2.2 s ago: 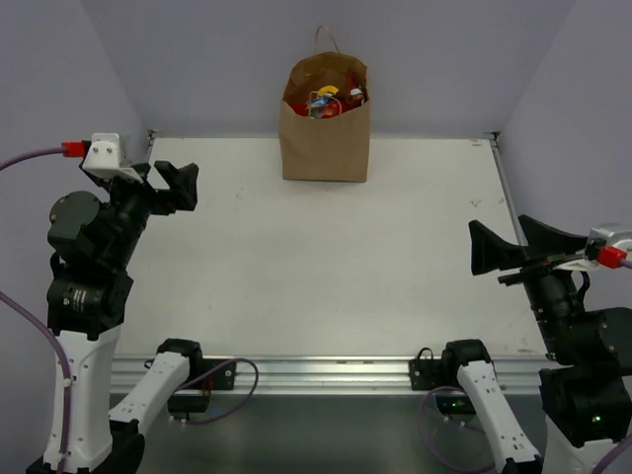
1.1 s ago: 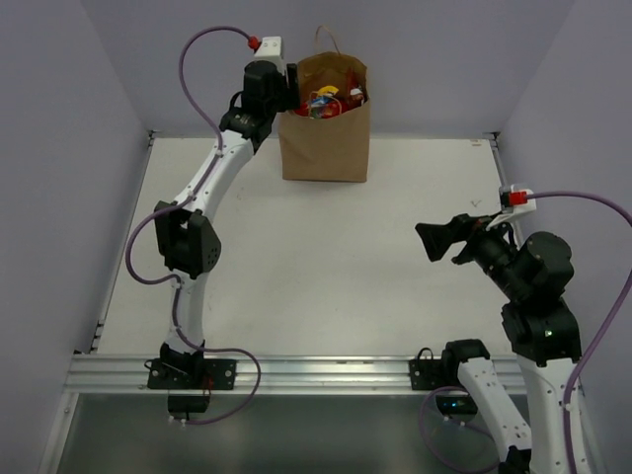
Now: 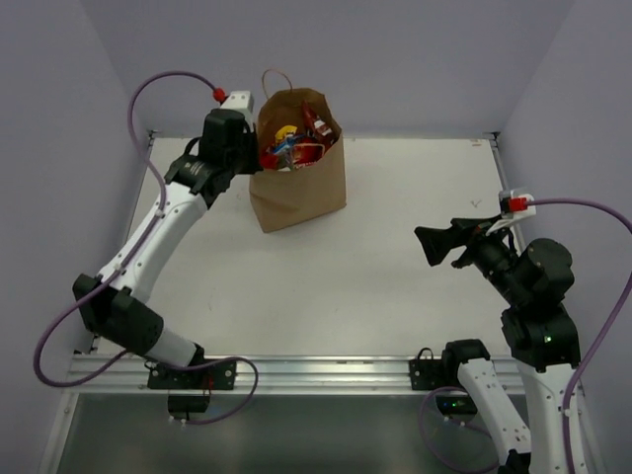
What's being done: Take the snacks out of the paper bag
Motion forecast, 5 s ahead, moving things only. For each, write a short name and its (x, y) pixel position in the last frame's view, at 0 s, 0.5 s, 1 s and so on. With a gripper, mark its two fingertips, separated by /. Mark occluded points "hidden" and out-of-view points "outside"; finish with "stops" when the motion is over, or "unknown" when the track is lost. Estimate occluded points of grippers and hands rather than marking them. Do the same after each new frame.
brown paper bag: (298, 161) (282, 185) (269, 205) (269, 205) (267, 205) (259, 202) (258, 214) stops
blue M&M's packet: (284, 146) (269, 170) (255, 192) (255, 192) (254, 192) (247, 195) (251, 205) (253, 211) stops
yellow M&M's packet: (285, 134) (268, 159) (253, 181) (253, 181) (252, 180) (243, 181) (242, 193) (241, 199) stops
red fruit candy bag: (297, 155) (279, 180) (263, 202) (263, 202) (262, 203) (256, 208) (258, 221) (257, 228) stops
red Doritos bag: (319, 129) (303, 154) (289, 175) (289, 175) (289, 175) (282, 177) (279, 183) stops
green and white chips bag: (301, 170) (284, 196) (270, 219) (270, 219) (270, 220) (272, 230) (279, 244) (280, 250) stops
red cookie snack bag: (272, 160) (253, 186) (237, 209) (237, 209) (237, 209) (234, 204) (234, 210) stops
robot's left gripper: (257, 157)/(257, 157) (203, 184)/(242, 184) (211, 134)/(239, 140) (239, 146)/(249, 150) (240, 155)/(240, 155) (225, 150)/(225, 150) (230, 174)/(230, 174) stops
robot's right gripper: (418, 226)/(452, 218) (415, 230)/(449, 219) (410, 239)/(442, 223) (406, 243)/(437, 224) (400, 242)/(430, 222) (315, 228)/(340, 200) (257, 221)/(279, 200) (244, 216)/(272, 209) (245, 213)/(272, 209) (246, 191)/(273, 187) (246, 207)/(263, 205)

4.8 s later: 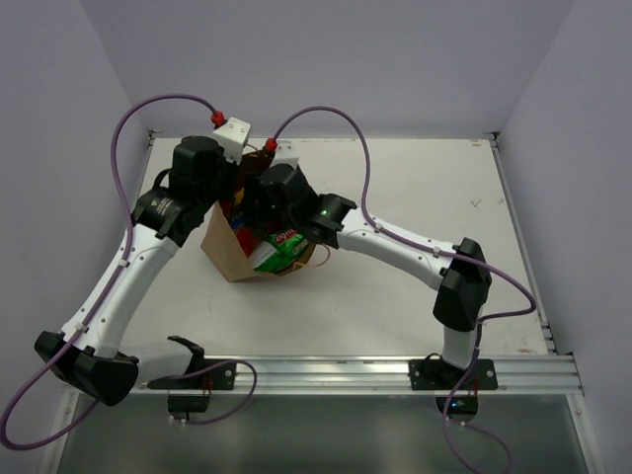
blue M&M's packet: (252, 212) (256, 217) (296, 217) (356, 223) (353, 240) (353, 240) hidden hidden hidden (353, 240) (353, 240)
yellow M&M's packet: (242, 199) (243, 198) (242, 199) (241, 199) (241, 199) (241, 199) hidden hidden (279, 197) (390, 192) (407, 245)
robot's left gripper: (230, 174)/(230, 174) (228, 174)/(229, 174) (223, 173)/(223, 174) (223, 174)/(224, 174) (224, 175)/(225, 175) (226, 175)/(226, 175) (223, 178)/(223, 178) (226, 180)/(226, 180) (219, 182)/(219, 182) (214, 177)/(214, 177) (217, 174)/(218, 174)
robot's right gripper: (243, 203)/(270, 200) (252, 207)/(254, 207) (351, 174)/(353, 174) (370, 213)/(372, 213) (348, 190)/(379, 191) (238, 209)/(263, 193) (227, 214)/(255, 197) (229, 205)/(239, 199) (267, 194)/(268, 193) (402, 187)/(403, 188) (391, 215)/(416, 218)

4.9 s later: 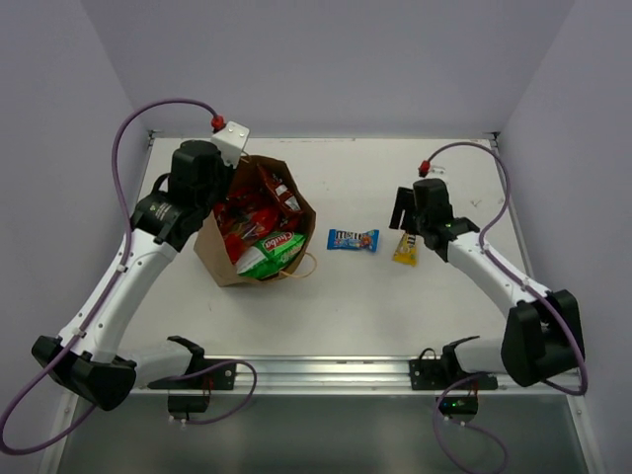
brown paper bag: (254, 223) (255, 225) (258, 228) (259, 234) (256, 237) (247, 231) stops
red fruit candy bag: (250, 232) (252, 233) (252, 237) (250, 241) (252, 237) (329, 186) (376, 191) (389, 196) stops
red Doritos bag: (279, 196) (281, 198) (281, 201) hidden hidden (274, 210) stops
green and white chips bag: (271, 255) (272, 258) (274, 264) (271, 269) (265, 272) (259, 266) stops
red cookie snack bag: (232, 213) (233, 215) (233, 219) (234, 223) (232, 226) stops
robot's left gripper: (217, 173)/(217, 174) (221, 176)/(221, 176) (230, 179)/(230, 179) (232, 182)/(233, 182) (225, 182)/(225, 182) (208, 180)/(208, 180) stops
robot's right gripper: (394, 218)/(419, 221) (307, 210)/(327, 177) (260, 253)/(262, 218) (245, 255)/(244, 231) (250, 239)/(250, 238) (347, 178)/(347, 177) (384, 180)/(384, 180) (338, 181)/(366, 164) (271, 197)/(300, 168) (250, 216)/(276, 193) (267, 199)/(268, 199)

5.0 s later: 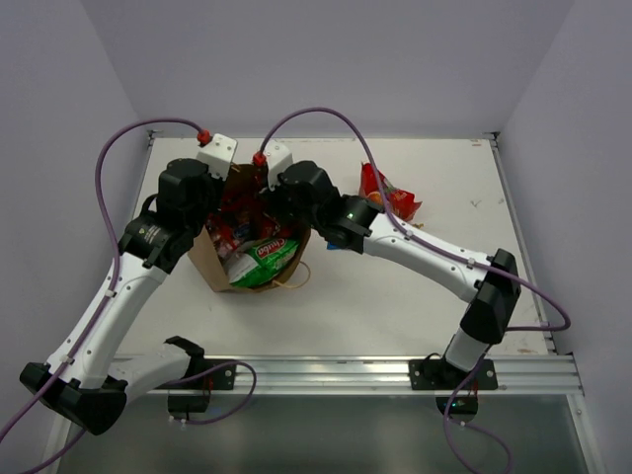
brown paper bag: (247, 229) (242, 231) (233, 226) (233, 225) (236, 228) (236, 228) (239, 229) (241, 234) (239, 234) stops
red Doritos bag: (274, 206) (287, 172) (389, 160) (321, 201) (311, 182) (328, 187) stops
green and white chips bag: (260, 263) (256, 261) (247, 250) (246, 251) (249, 258) (249, 258) (251, 261) (249, 268) (247, 265) (244, 263) (284, 190)
second red Doritos bag: hidden (272, 225) (265, 212) (264, 212) (265, 215) (265, 215) (265, 217) (264, 222) (263, 223) (262, 223) hidden
red cookie snack bag: (228, 228) (225, 231) (218, 227) (218, 226) (220, 224) (220, 224) (222, 226) (221, 233) (220, 234) (218, 234) (216, 239)
robot's left gripper: (209, 182)/(209, 182) (202, 182)/(202, 182) (192, 180)/(192, 180) (191, 177)/(191, 177) (192, 180)/(193, 180) (195, 180)/(196, 180) (201, 180)/(201, 181) (206, 182)/(207, 182) (207, 183)/(207, 183) (201, 184)/(201, 184) (190, 183)/(190, 183)
robot's right gripper: (267, 199)/(268, 198) (308, 154)/(308, 153) (407, 141)/(408, 140) (321, 179)/(321, 179) (323, 163)/(331, 162) (311, 155)/(340, 138) (251, 256)/(259, 215) (264, 282)/(267, 243) (260, 264)/(260, 261) (266, 248)/(266, 247) (307, 185)/(307, 184)

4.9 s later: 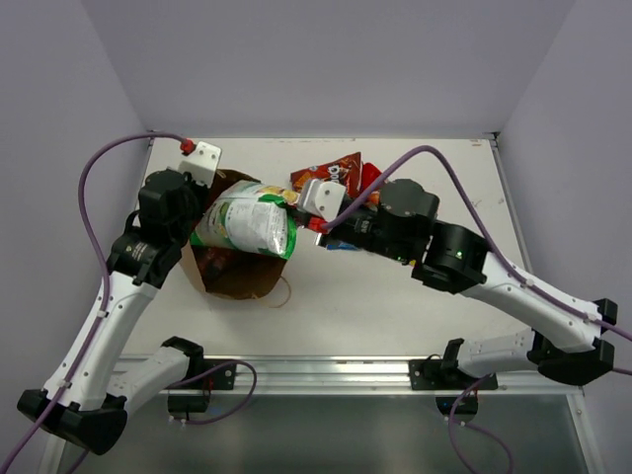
brown paper bag: (235, 235) (232, 233) (231, 232) (232, 232) (232, 232) (233, 233) (234, 233) (234, 232) (235, 230) (230, 224) (227, 217)
green and white chips bag: (246, 220) (396, 103) (438, 156) (452, 177) stops
second red Doritos bag: hidden (258, 227) (257, 225) (257, 225) (258, 226) (259, 226) (260, 221) (259, 216) (251, 199) (332, 150) (316, 247)
red cookie snack bag: (216, 240) (214, 238) (214, 238) (214, 238) (214, 238) (216, 238) (217, 234) (218, 231) (223, 240) (222, 235) (219, 224)
robot's left gripper: (193, 183)/(193, 183) (187, 183)/(187, 183) (190, 184)/(190, 184) (192, 184)/(192, 184) (192, 184)/(192, 184) (192, 186)/(192, 186) (195, 189)/(196, 189) (197, 190)/(197, 190) (189, 184)/(189, 185) (182, 180)/(182, 180) (175, 171)/(176, 171)
robot's right gripper: (289, 205)/(289, 204) (422, 124)/(423, 124) (463, 159)/(463, 159) (418, 157)/(455, 160) (273, 197)/(306, 171) (239, 235)/(265, 213) (252, 218)/(281, 200) (256, 206)/(257, 205) (242, 182)/(243, 182) (343, 125)/(344, 124) (336, 228)/(337, 228)

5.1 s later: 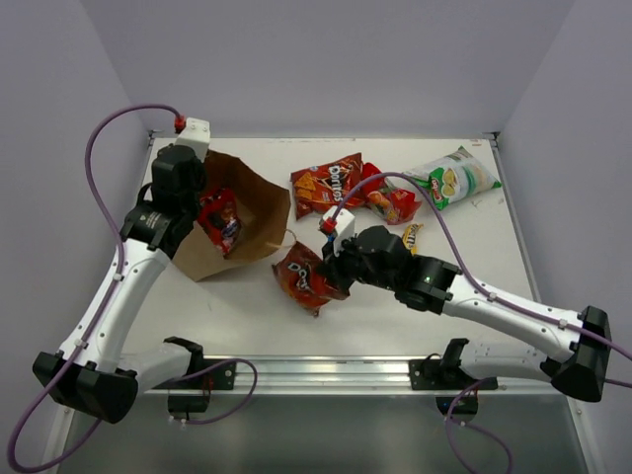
brown paper bag: (226, 215) (231, 217) (234, 218) (236, 221) (239, 224) (235, 218) (232, 213) (229, 202) (234, 202) (228, 196) (231, 196)
second red Doritos bag: (309, 277) (314, 285) (317, 290) stops
red cookie snack bag: (218, 221) (226, 222) (231, 222) (231, 224) (232, 226) (245, 228) (258, 215) (395, 177) (440, 204) (465, 236) (456, 254)
robot's left gripper: (173, 169)/(173, 169) (180, 175)/(180, 175) (188, 176)/(188, 176) (193, 180)/(194, 180) (199, 183)/(199, 183) (190, 180)/(191, 181) (190, 177)/(191, 177) (195, 179)/(195, 179) (192, 173)/(192, 173) (193, 168)/(193, 168) (190, 163)/(191, 163)
robot's right gripper: (316, 267)/(316, 267) (335, 272)/(342, 268) (315, 207)/(346, 189) (236, 229)/(270, 221) (227, 229)/(245, 228) (248, 217)/(249, 216) (272, 192)/(272, 192) (411, 148)/(412, 148) (477, 176)/(478, 177) (486, 209)/(487, 210) (437, 235)/(462, 258)

